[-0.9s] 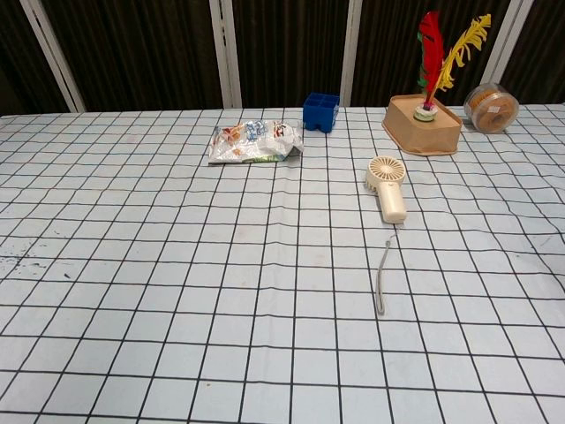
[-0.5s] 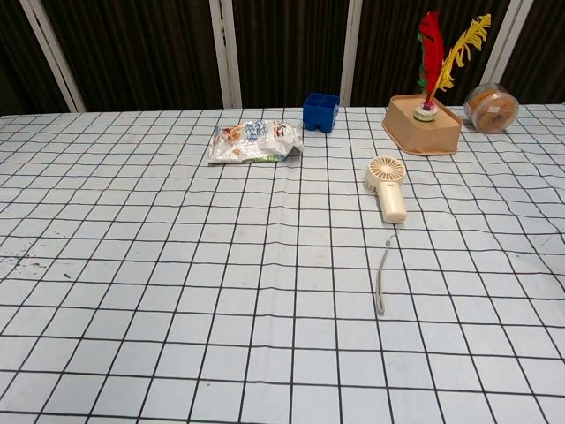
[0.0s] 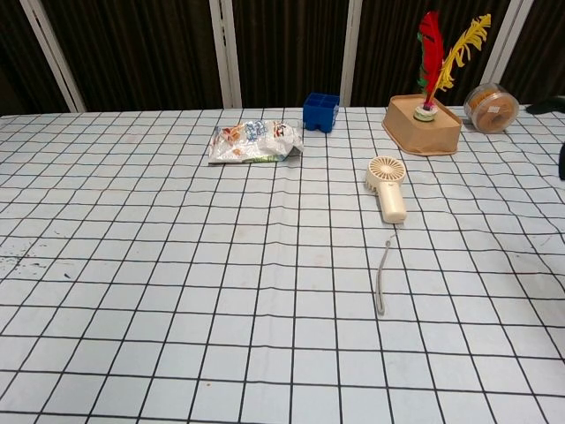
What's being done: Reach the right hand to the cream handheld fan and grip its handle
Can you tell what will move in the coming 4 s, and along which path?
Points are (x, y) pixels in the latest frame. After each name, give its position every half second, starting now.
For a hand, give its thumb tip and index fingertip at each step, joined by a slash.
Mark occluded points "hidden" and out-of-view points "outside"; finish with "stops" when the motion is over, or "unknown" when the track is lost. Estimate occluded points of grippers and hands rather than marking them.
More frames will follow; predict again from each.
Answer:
right robot hand: (563, 152)/(527, 110) (435, 178)/(394, 140) (412, 207)/(377, 173) (418, 209)/(384, 174) (419, 212)/(386, 177) (420, 215)/(388, 180) (421, 220)/(389, 183) (419, 214)/(387, 177) (418, 200)/(386, 165)

